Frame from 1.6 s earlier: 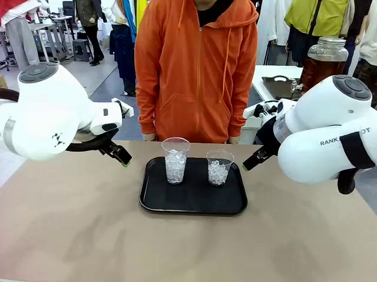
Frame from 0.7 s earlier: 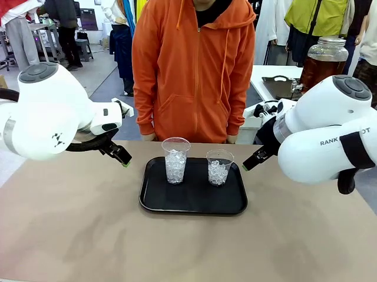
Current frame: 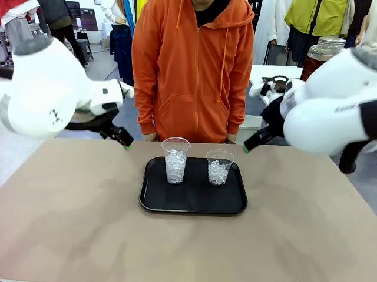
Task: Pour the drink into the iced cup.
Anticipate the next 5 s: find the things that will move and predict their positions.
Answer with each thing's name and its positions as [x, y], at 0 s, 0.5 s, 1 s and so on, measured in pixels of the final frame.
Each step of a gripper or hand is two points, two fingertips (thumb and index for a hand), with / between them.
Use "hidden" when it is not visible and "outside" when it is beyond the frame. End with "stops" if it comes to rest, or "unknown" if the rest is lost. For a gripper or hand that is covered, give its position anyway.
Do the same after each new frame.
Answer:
hand on the left: [157, 140]/[153, 144] [157, 140]/[153, 144] [158, 140]/[154, 144] [158, 140]/[153, 144] [156, 140]/[152, 144] [155, 140]/[151, 144] [153, 140]/[150, 144] [157, 140]/[153, 144] [164, 139]/[161, 142] [169, 137]/[166, 141] [170, 135]/[166, 140]
hand on the right: [225, 141]/[229, 145] [225, 141]/[229, 145] [226, 141]/[230, 145] [225, 141]/[229, 144] [224, 140]/[228, 144] [222, 139]/[227, 143] [220, 138]/[224, 141] [225, 139]/[229, 142] [235, 140]/[239, 144] [238, 123]/[240, 130] [228, 126]/[226, 140]
robot's left gripper: [130, 145]/[109, 134] [135, 114]/[112, 116] [135, 109]/[117, 122] [134, 112]/[116, 124] [125, 105]/[111, 123] [122, 107]/[116, 129] [119, 110]/[119, 133] stops
robot's right gripper: [265, 138]/[243, 147] [269, 119]/[249, 116] [265, 121]/[256, 106] [267, 125]/[257, 110] [268, 125]/[262, 104] [267, 130]/[268, 103] [266, 133]/[269, 107] stops

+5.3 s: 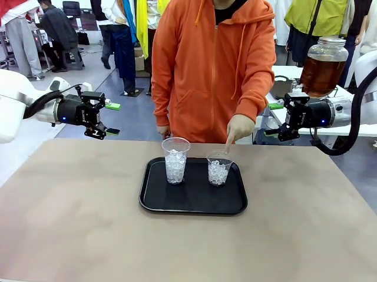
hand on the left: [170, 134]/[166, 139] [166, 135]/[163, 140] [163, 137]/[160, 141] [161, 137]/[157, 141] stops
hand on the right: [228, 133]/[226, 154] [226, 132]/[225, 151] [225, 130]/[224, 148] [223, 129]/[223, 147] [221, 129]/[222, 146] [222, 127]/[223, 145] [221, 129]/[222, 147] [220, 130]/[222, 148] [220, 131]/[222, 149] [231, 119]/[234, 125] [229, 136]/[234, 139]
robot's right gripper: [265, 133]/[268, 107] [265, 133]/[268, 107] [263, 131]/[269, 114] [263, 135]/[268, 128] [262, 132]/[268, 126] [252, 136]/[256, 145] [248, 148]/[252, 161] [248, 149]/[251, 161] [238, 156]/[242, 170] [231, 158]/[235, 172] [226, 158]/[229, 172]

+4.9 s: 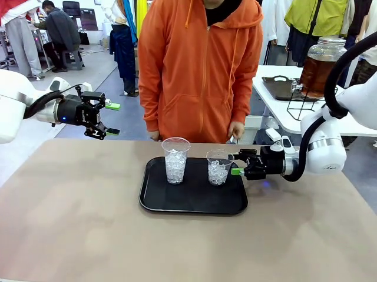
short clear plastic cup with ice: [219, 167] [219, 167] [219, 167] [219, 167] [220, 164] [224, 146] [223, 130] [223, 120] stops
hand on the right: [229, 135]/[234, 139] [230, 139]/[234, 142] [231, 142]/[235, 145] [232, 142]/[235, 145] [232, 142]/[236, 145] [232, 142]/[236, 145] [231, 141]/[235, 144] [230, 141]/[235, 143] [220, 109]/[230, 111] [209, 98]/[234, 91] [209, 104]/[236, 103]
robot's right gripper: [227, 158]/[230, 172] [222, 159]/[225, 173] [214, 161]/[217, 175] [211, 162]/[214, 176] [210, 162]/[213, 174] [216, 140]/[219, 150] [215, 114]/[218, 122] stops

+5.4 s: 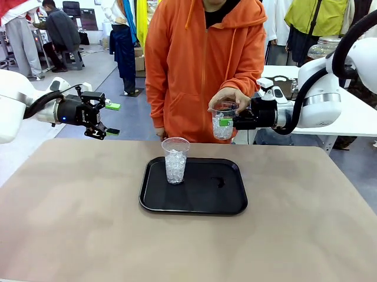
short clear plastic cup with ice: [224, 120] [224, 119] [224, 119] [223, 118] [223, 117] [222, 117] [220, 118] [221, 114] [236, 102] [259, 95] [277, 99]
hand on the left: [166, 136]/[163, 141] [168, 135]/[165, 140] [166, 136]/[162, 141] [163, 137]/[159, 141] [161, 138]/[157, 141] [159, 138]/[155, 142] [161, 138]/[157, 142] [179, 131]/[176, 136] [236, 105]/[238, 109] [270, 85]/[272, 88] [295, 77]/[297, 77]
hand on the right: [209, 109]/[237, 112] [209, 109]/[237, 112] [210, 109]/[237, 112] [208, 107]/[235, 112] [209, 107]/[235, 113] [208, 107]/[234, 114] [206, 106]/[231, 114] [209, 102]/[232, 110] [227, 90]/[247, 99] [250, 87]/[272, 87] [273, 98]/[279, 92]
robot's right gripper: [215, 113]/[217, 121] [215, 113]/[217, 121] [215, 113]/[219, 121] [228, 119]/[232, 129] [248, 136]/[253, 151] [260, 146]/[266, 162] stops

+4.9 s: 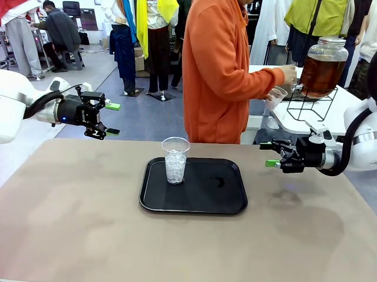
short clear plastic cup with ice: [275, 98] [284, 101] [287, 102] [287, 102] [287, 102] [287, 102] [287, 102] [287, 102] [285, 102] [278, 102] [275, 77]
hand on the left: [294, 76]/[296, 77] [297, 79]/[300, 76] [299, 79]/[302, 77] [302, 78]/[306, 75] [303, 78]/[306, 76] [303, 78]/[306, 76] [303, 78]/[306, 76] [301, 78]/[304, 75] [295, 79]/[298, 79] [294, 77]/[297, 81] [268, 103]/[270, 108]
hand on the right: [270, 98]/[277, 91] [280, 101]/[284, 94] [281, 103]/[286, 95] [283, 102]/[287, 95] [282, 102]/[287, 95] [282, 102]/[287, 95] [282, 102]/[287, 95] [282, 102]/[287, 95] [279, 101]/[284, 94] [272, 100]/[278, 94] [273, 76]/[280, 72]

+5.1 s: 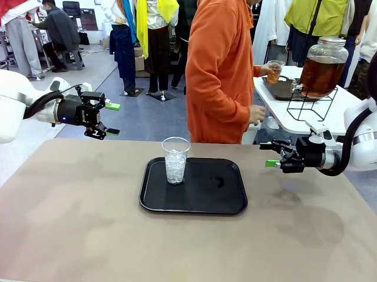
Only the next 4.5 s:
short clear plastic cup with ice: [274, 72] [281, 74] [285, 76] stops
hand on the left: [263, 108]/[265, 113] [256, 120]/[256, 125] [244, 131]/[240, 139] [240, 134]/[237, 141] [232, 139]/[227, 143] [210, 138]/[205, 143] [188, 137]/[183, 142] [179, 132]/[178, 140] [173, 125]/[176, 139] [172, 123]/[177, 140]
hand on the right: [273, 72]/[280, 68] [283, 75]/[286, 71] [287, 77]/[290, 73] [287, 79]/[290, 75] outside outside [232, 129]/[236, 132] [235, 132]/[238, 135] [238, 136]/[242, 140] [243, 138]/[246, 142]

